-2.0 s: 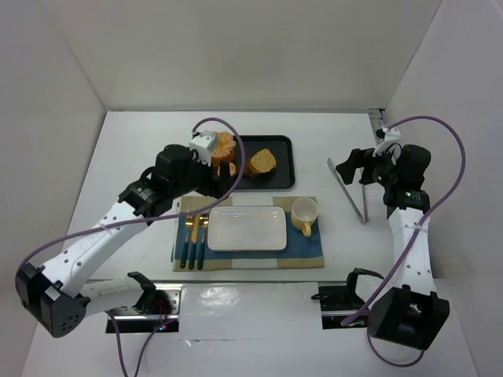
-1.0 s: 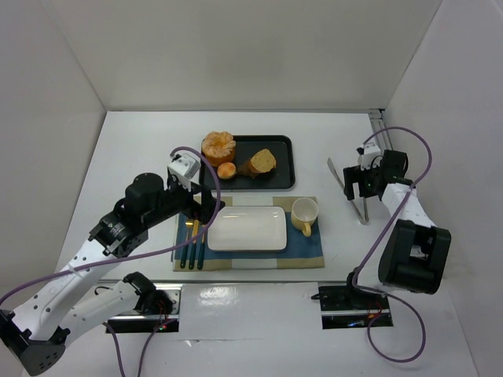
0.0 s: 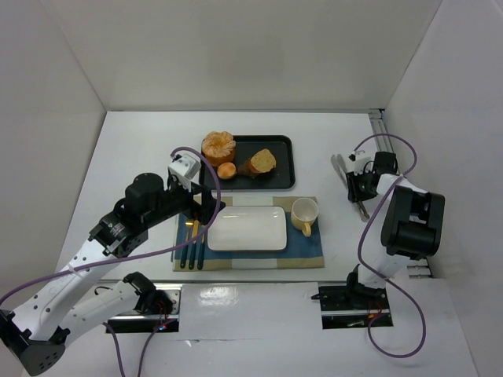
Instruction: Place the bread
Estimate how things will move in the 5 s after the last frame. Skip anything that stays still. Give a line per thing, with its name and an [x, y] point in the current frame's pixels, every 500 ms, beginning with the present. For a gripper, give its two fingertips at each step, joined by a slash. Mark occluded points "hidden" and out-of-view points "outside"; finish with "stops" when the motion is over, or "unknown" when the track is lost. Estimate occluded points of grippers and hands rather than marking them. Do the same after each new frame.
metal tongs: [351, 185] [351, 160] [296, 154] [285, 159] [282, 167] [283, 173] [279, 170] [281, 203] [279, 219] [278, 225] [276, 195]
yellow bread slice: [262, 162] [262, 162] [262, 162] [262, 162] [262, 161] [261, 158] [255, 156] [247, 197] [247, 220] [247, 227] [247, 227]
robot's left gripper: [204, 188]/[225, 203] [204, 188]/[225, 203] [201, 188]/[223, 202] [199, 187]/[222, 200] [199, 187]/[222, 200] [199, 187]/[222, 200] [199, 188]/[222, 201] [196, 186]/[220, 198] stops
robot's right gripper: [349, 198]/[358, 196] [351, 176]/[355, 175] [302, 163]/[309, 156] [287, 169]/[297, 158] [283, 178]/[293, 165] [285, 184]/[290, 177] [288, 177]/[292, 170] [291, 210]/[292, 202] [292, 227]/[293, 214] [292, 234]/[292, 215] [285, 208]/[287, 190]

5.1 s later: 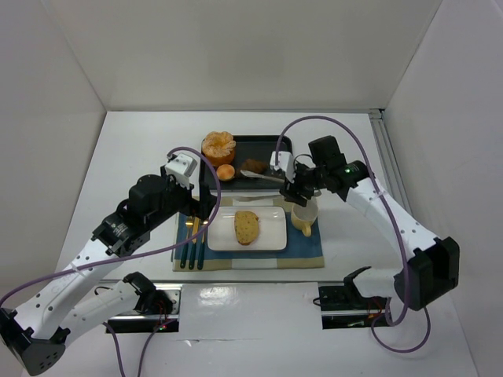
metal tongs: [275, 188] [275, 171] [275, 167] [280, 158] [281, 196] [276, 218] [275, 225] [276, 220] [276, 217] [320, 182] [353, 165]
dark brown croissant: [251, 169] [251, 168] [251, 165] [254, 152] [246, 195] [241, 225] [242, 232] [244, 226] stops
robot's right gripper: [285, 199]/[289, 181] [284, 181]/[290, 166] [284, 174]/[289, 165] [290, 166]/[295, 156] [293, 200]/[295, 189] [287, 230]/[287, 219] [287, 229]/[287, 218] [287, 226]/[288, 211] [287, 227]/[289, 208] [312, 184]/[323, 166] [353, 181]/[367, 177]

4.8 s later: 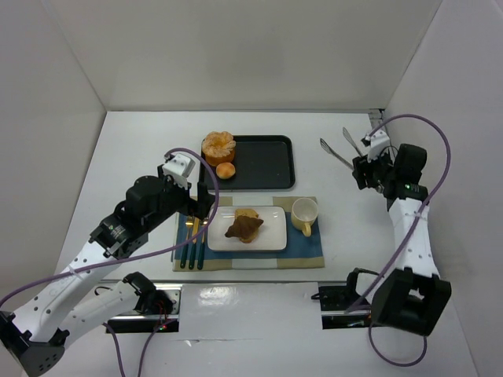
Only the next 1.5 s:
metal tongs: [353, 158] [354, 175] [352, 187] [353, 188]
robot's right gripper: [353, 173]/[368, 165] [353, 185]/[367, 182] [350, 197]/[367, 194] [352, 200]/[374, 196]

